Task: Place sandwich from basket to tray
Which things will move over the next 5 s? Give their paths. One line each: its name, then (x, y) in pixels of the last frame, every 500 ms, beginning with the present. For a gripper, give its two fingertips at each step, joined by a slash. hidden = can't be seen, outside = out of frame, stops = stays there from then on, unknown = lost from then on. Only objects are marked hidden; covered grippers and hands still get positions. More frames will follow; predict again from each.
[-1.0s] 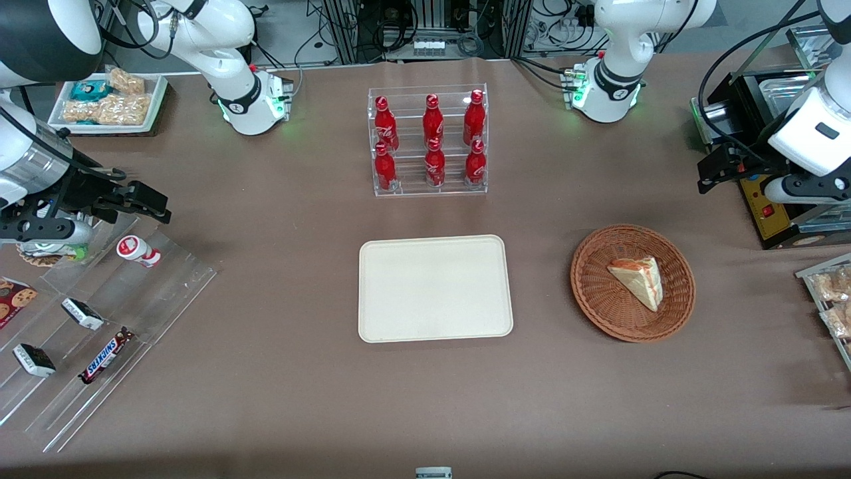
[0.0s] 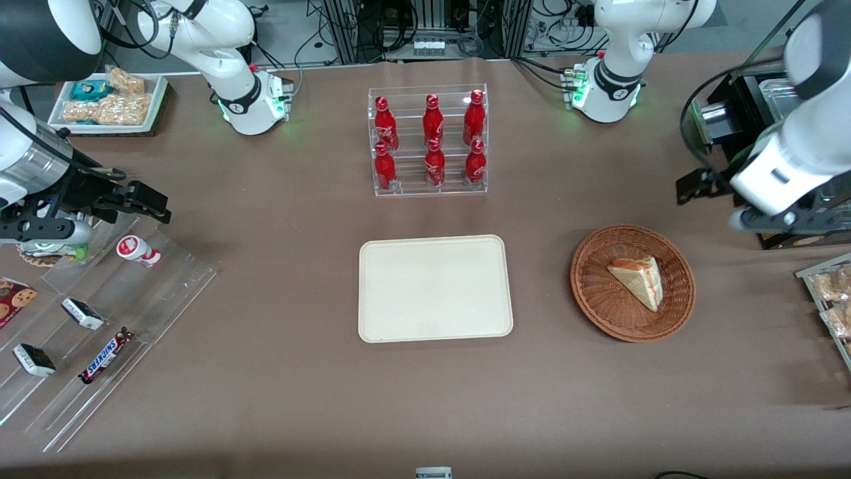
triangular sandwich: (640, 281) (640, 281) (640, 281) (640, 281) (639, 281) (616, 280) (521, 294) (466, 292) (439, 291) stops
gripper: (680, 200)/(732, 201) (647, 243)/(690, 243) (645, 261)/(679, 247) (646, 287)/(661, 258) (635, 287)/(644, 268) (617, 277)/(624, 267) (517, 283)/(524, 280) (446, 274)/(452, 273) (431, 286)/(446, 284) (440, 273)/(480, 265) (553, 285)/(596, 271)

